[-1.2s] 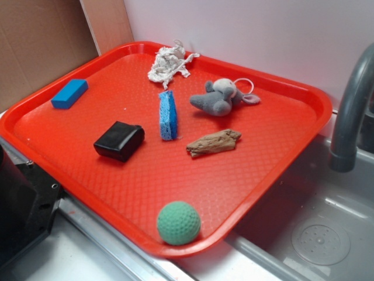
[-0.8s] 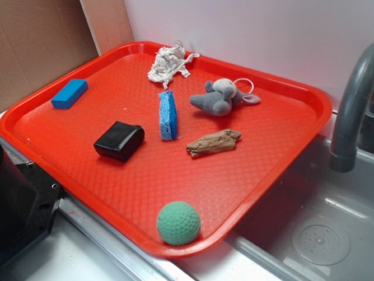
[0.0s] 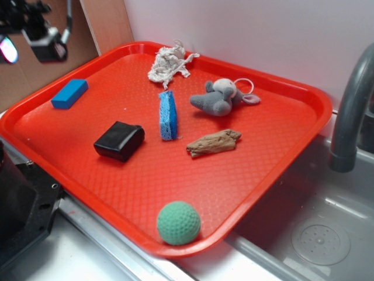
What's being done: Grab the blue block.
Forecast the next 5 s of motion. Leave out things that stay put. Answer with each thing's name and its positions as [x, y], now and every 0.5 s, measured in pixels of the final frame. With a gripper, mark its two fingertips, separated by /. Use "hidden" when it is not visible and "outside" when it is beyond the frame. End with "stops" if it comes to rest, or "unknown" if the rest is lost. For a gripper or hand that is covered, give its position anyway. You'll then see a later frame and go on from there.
blue block: [70, 94] [70, 94] [70, 94] [67, 94] [68, 94] [76, 94] [82, 91] [82, 91] [83, 91] [86, 89] [59, 71]
robot's right gripper: [17, 64]/[57, 63] [22, 72]/[61, 73] [34, 80]/[71, 79] [42, 80]/[76, 80] [57, 102]/[90, 106] [74, 111]/[98, 114] [63, 92]/[82, 91] [52, 84]/[88, 71] [71, 94]/[106, 80] [83, 90]/[110, 81] [67, 74]/[94, 69]

